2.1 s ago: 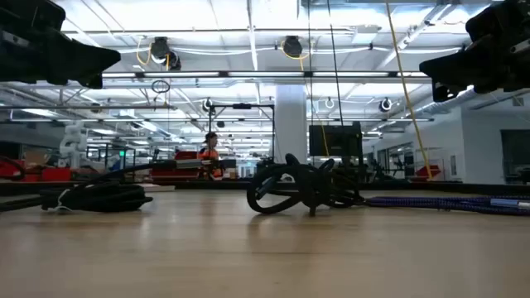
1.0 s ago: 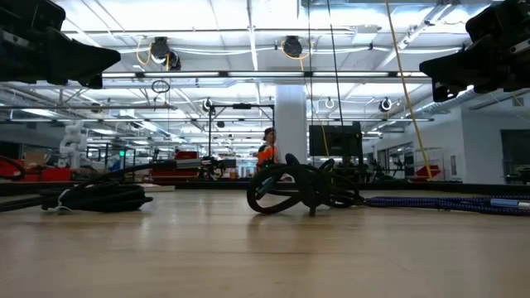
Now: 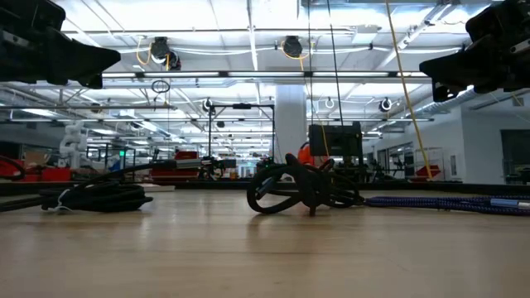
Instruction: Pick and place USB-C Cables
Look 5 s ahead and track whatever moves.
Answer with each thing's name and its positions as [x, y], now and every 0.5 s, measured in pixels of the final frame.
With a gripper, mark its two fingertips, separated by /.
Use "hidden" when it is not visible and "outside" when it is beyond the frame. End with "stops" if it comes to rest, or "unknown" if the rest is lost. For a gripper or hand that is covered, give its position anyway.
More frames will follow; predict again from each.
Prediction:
robot's left gripper: [119, 58]/[118, 57] [119, 57]/[118, 57] [119, 56]/[117, 55] outside outside outside outside [245, 57]/[238, 47] [294, 80]/[297, 70] [311, 95]/[319, 87] [296, 122]/[312, 120]
robot's right gripper: [426, 70]/[426, 70] [426, 71]/[426, 71] [426, 70]/[426, 70] [426, 70]/[426, 70] [426, 70]/[426, 70] [426, 71]/[426, 71] [426, 70]/[426, 70] [426, 70]/[426, 70] [426, 53]/[426, 53] [427, 34]/[427, 34] [427, 32]/[427, 32]

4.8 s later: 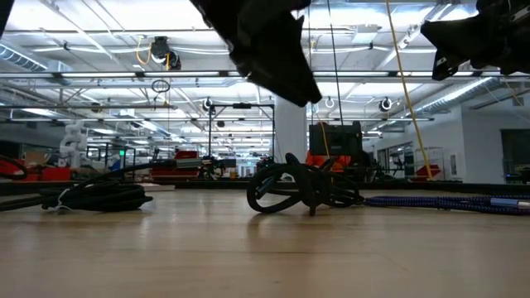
loosely bundled black cable: [305, 186] [305, 186] [305, 186] [303, 188] [303, 189] [301, 151] [333, 33] [323, 4] [326, 12] [330, 14] [334, 12]
robot's left gripper: [304, 104]/[316, 101] [283, 149]/[299, 152] [291, 154]/[311, 152] [294, 172]/[308, 176] [293, 177]/[294, 179] [292, 131]/[293, 132] [321, 14]/[322, 12] outside outside outside outside
robot's right gripper: [427, 31]/[427, 31] [425, 37]/[425, 37] [418, 47]/[418, 47] [418, 45]/[418, 45] [418, 43]/[418, 43] [420, 27]/[420, 27] outside outside outside outside outside

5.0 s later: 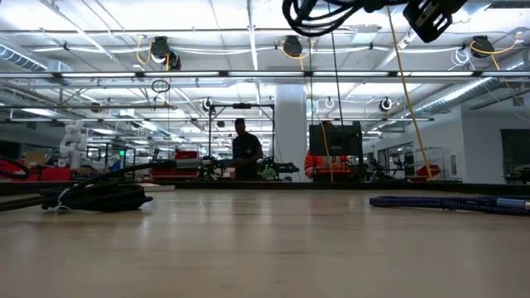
loosely bundled black cable: [334, 12] [395, 23] hidden hidden hidden hidden hidden hidden hidden hidden hidden
robot's right gripper: outside outside outside outside outside outside outside outside [429, 29]/[421, 42] [428, 113]/[421, 118] [433, 165]/[425, 166]

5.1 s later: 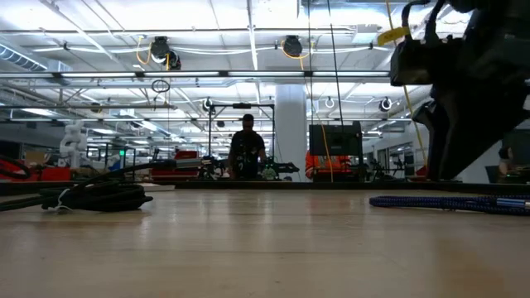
blue braided cable: [460, 204] [460, 204] [462, 202] [464, 196] [467, 173] [470, 105] hidden hidden hidden hidden hidden
robot's left gripper: outside [271, 12]/outside [280, 10]/outside [282, 8]/outside [282, 13]/outside [279, 13]/outside outside outside [145, 93]/[128, 88] [76, 147]/[67, 157] [50, 161]/[49, 177]
robot's right gripper: [439, 172]/[429, 173] [455, 181]/[438, 180] [473, 202]/[458, 197] [475, 207]/[475, 207] [482, 176]/[482, 176] outside outside stops

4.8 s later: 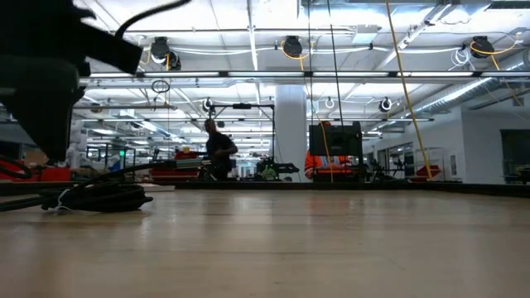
coiled black cable with white tie: [91, 195] [91, 195] [91, 195] [91, 195] [91, 195] [86, 196] [74, 198] [65, 197] [60, 195] [77, 182] [162, 117]
robot's left gripper: [64, 147]/[59, 159] [42, 168]/[44, 185] [59, 178]/[64, 196] [76, 168]/[81, 174] [80, 175]/[88, 184] [81, 195]/[84, 206] [91, 204]/[89, 207] [56, 179]/[64, 203] [45, 181]/[60, 206] [67, 197]/[68, 207] [113, 184]/[113, 185]

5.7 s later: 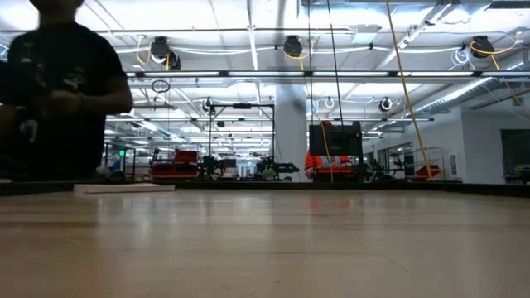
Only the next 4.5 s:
coiled black cable with white tie: [281, 25] [364, 33] [455, 42] [515, 61] [507, 93] [500, 95] [518, 108] hidden hidden hidden
robot's left gripper: outside outside outside outside outside outside outside outside outside [196, 16]/[184, 2]

